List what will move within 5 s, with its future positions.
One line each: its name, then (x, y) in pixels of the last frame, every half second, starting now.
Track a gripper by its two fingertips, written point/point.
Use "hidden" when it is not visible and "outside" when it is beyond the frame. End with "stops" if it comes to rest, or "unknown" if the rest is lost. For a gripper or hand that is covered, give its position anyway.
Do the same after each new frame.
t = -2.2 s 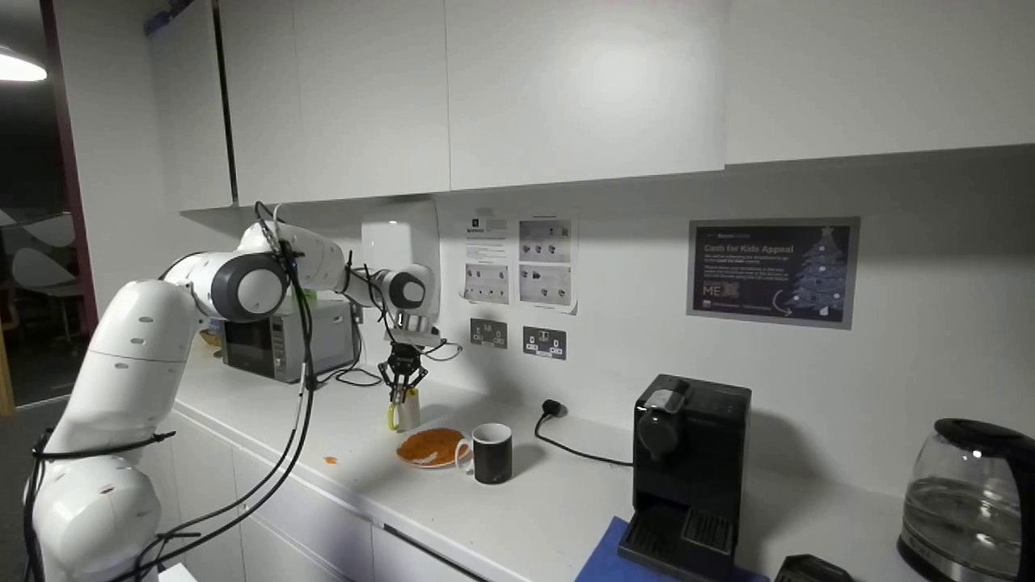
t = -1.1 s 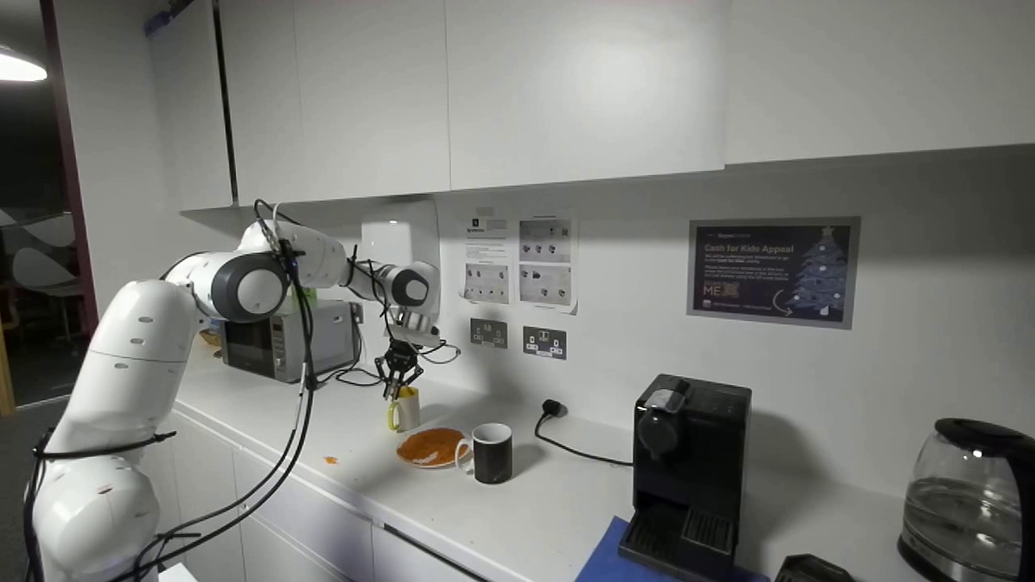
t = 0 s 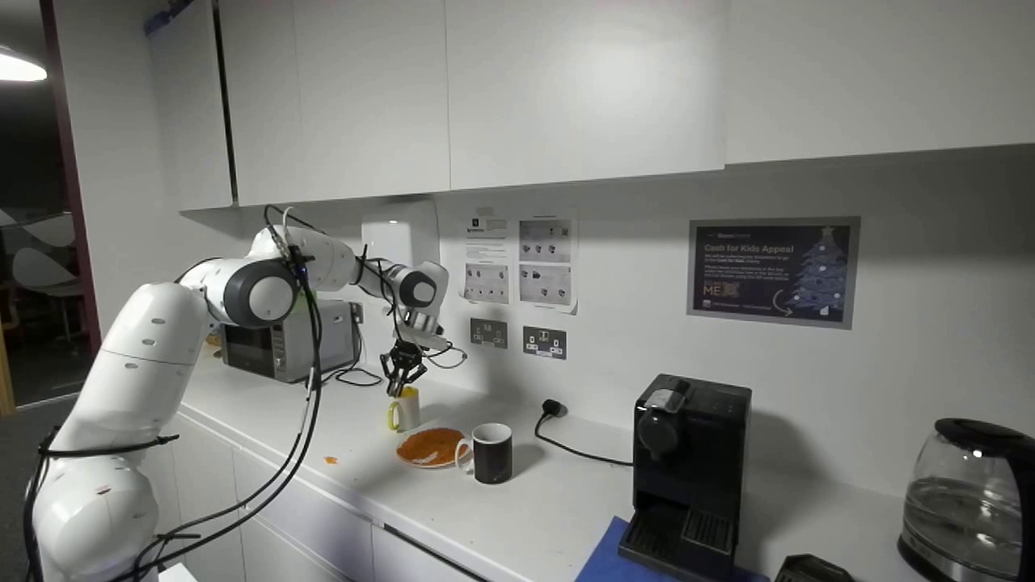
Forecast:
metal spoon: (399, 391) (403, 386) (407, 381) (401, 385) (392, 407) (388, 429) (389, 443) (395, 447) (400, 449) (404, 453) (409, 456)
gripper: (395, 398)/(390, 397) (396, 391)/(392, 390) (402, 387)/(397, 386) (397, 387)/(391, 387) (384, 417)/(378, 416) (376, 440)/(371, 439) (375, 453)/(370, 451) (381, 457)/(376, 454) (385, 456)/(381, 454) (387, 461)/(383, 459) (392, 466)/(388, 463)

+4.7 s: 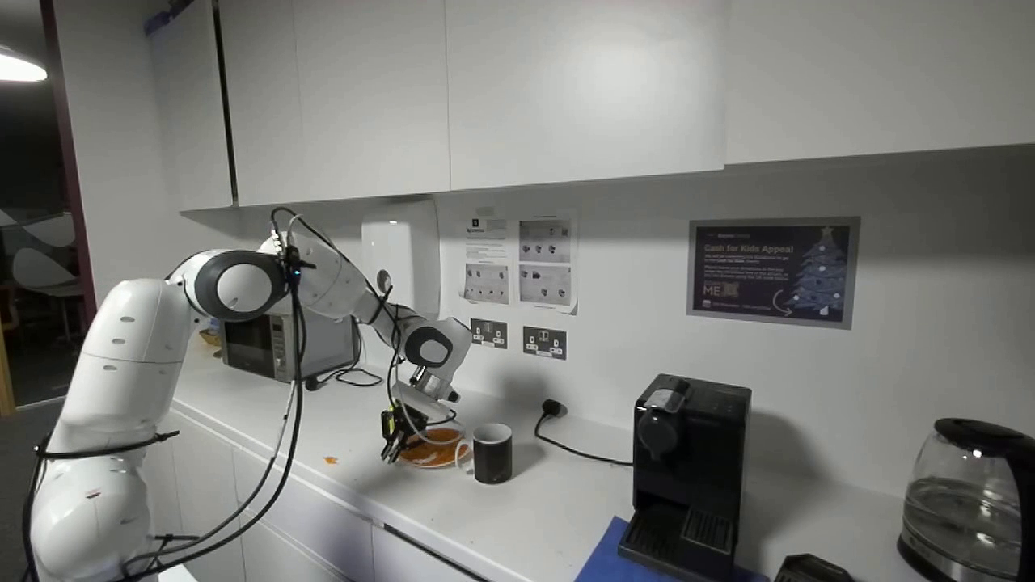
metal spoon: (406, 454) (410, 457) (415, 458) (420, 455) (423, 453) (426, 448) (430, 441) (430, 435) (434, 425) stops
gripper: (389, 463)/(384, 461) (394, 467)/(390, 464) (399, 468)/(395, 465) (407, 467)/(402, 465) (411, 466)/(406, 464) (416, 463)/(411, 462) (423, 453)/(418, 452) (423, 445)/(418, 445) (428, 431)/(424, 432) stops

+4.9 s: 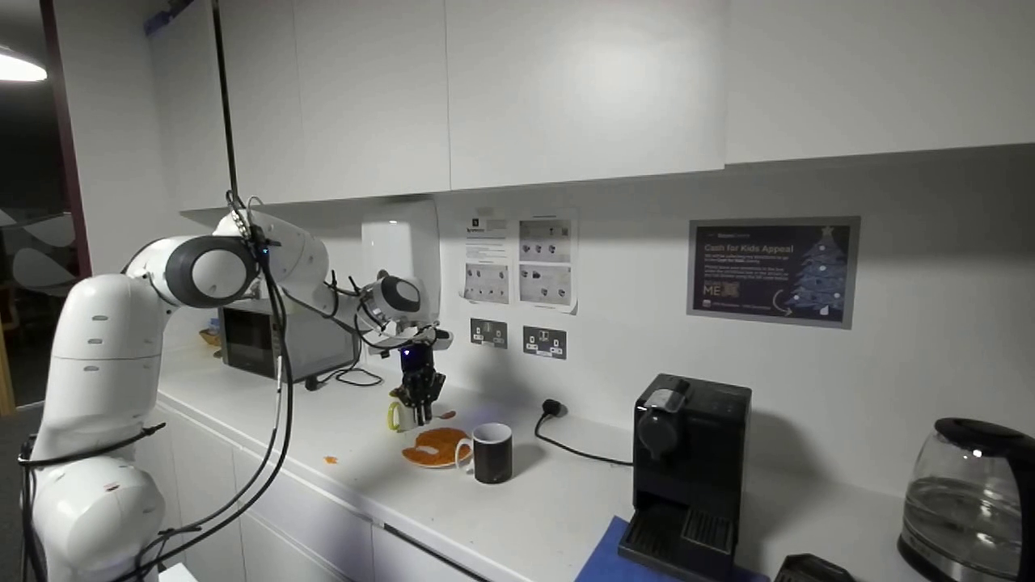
metal spoon: (433, 419) (433, 416) (444, 417) (454, 421) (462, 418) (464, 417) (465, 419) (469, 430) (473, 439) stops
gripper: (427, 424)/(422, 425) (425, 420)/(421, 422) (433, 422)/(429, 423) (442, 429)/(438, 430) (452, 428)/(448, 429) (456, 426)/(451, 427) (455, 429)/(451, 429) (459, 442)/(454, 442) (463, 455)/(458, 455) stops

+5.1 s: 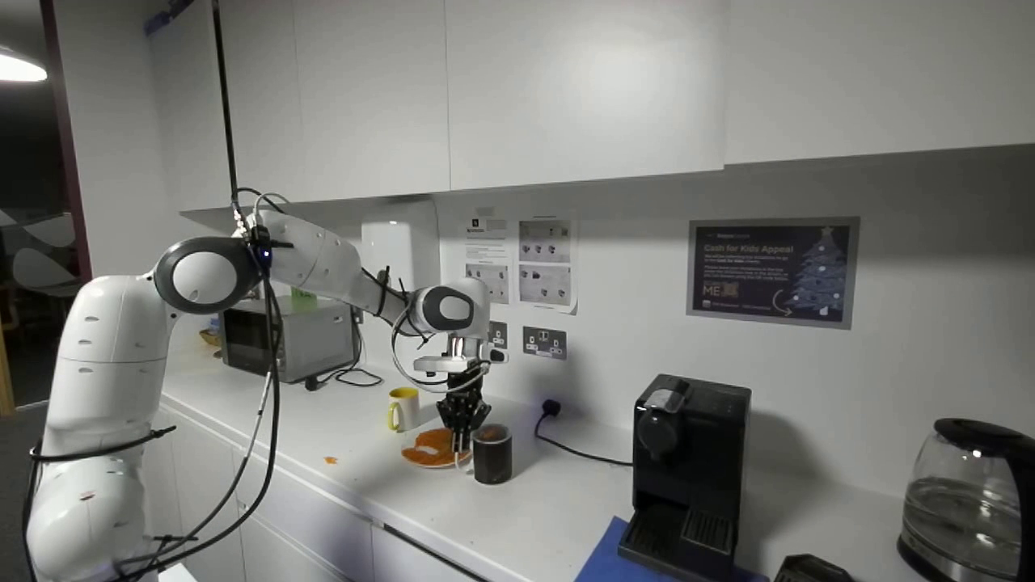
metal spoon: (474, 440) (474, 438) (473, 436) (472, 434) (472, 433) (471, 433) (470, 432) (466, 418) (449, 398) (430, 406) (421, 423)
gripper: (463, 453)/(458, 452) (462, 454)/(457, 453) (459, 449)/(455, 447) (460, 445)/(455, 443) (461, 444)/(456, 441) (461, 443)/(456, 440) (455, 442)/(451, 438) (455, 428)/(451, 425) (437, 401)/(431, 399) (419, 410)/(414, 409) (405, 438)/(401, 437)

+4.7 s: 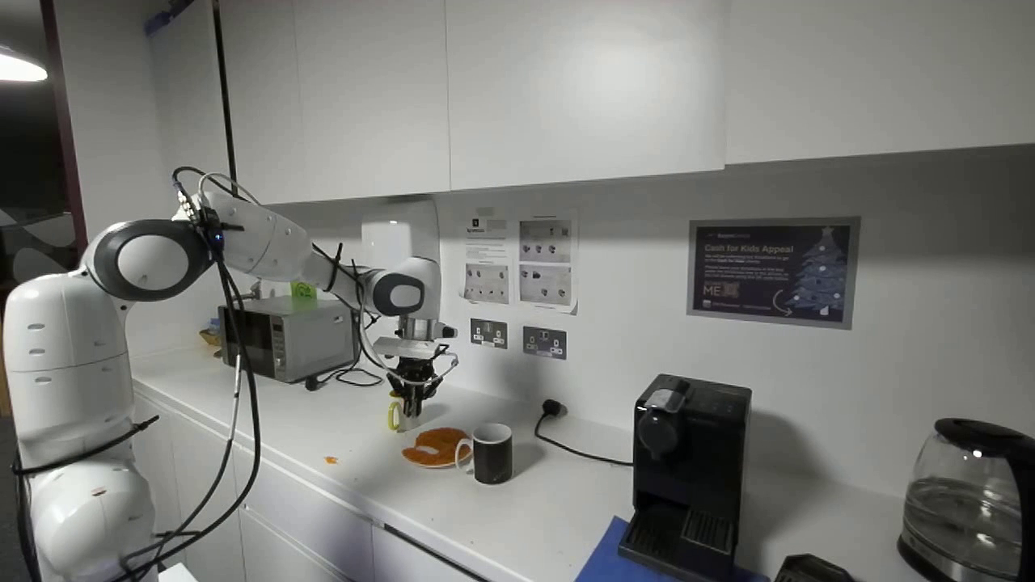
metal spoon: (424, 409) (420, 431) (416, 452) (416, 459) (419, 456) stops
gripper: (415, 418)/(410, 417) (401, 445)/(397, 444) (400, 467)/(395, 465) (405, 472)/(401, 470) (407, 468)/(403, 467) (412, 462)/(408, 461) (422, 461)/(403, 456) (435, 446)/(404, 438) (437, 405)/(409, 401) (427, 385)/(400, 384) (418, 381)/(389, 378)

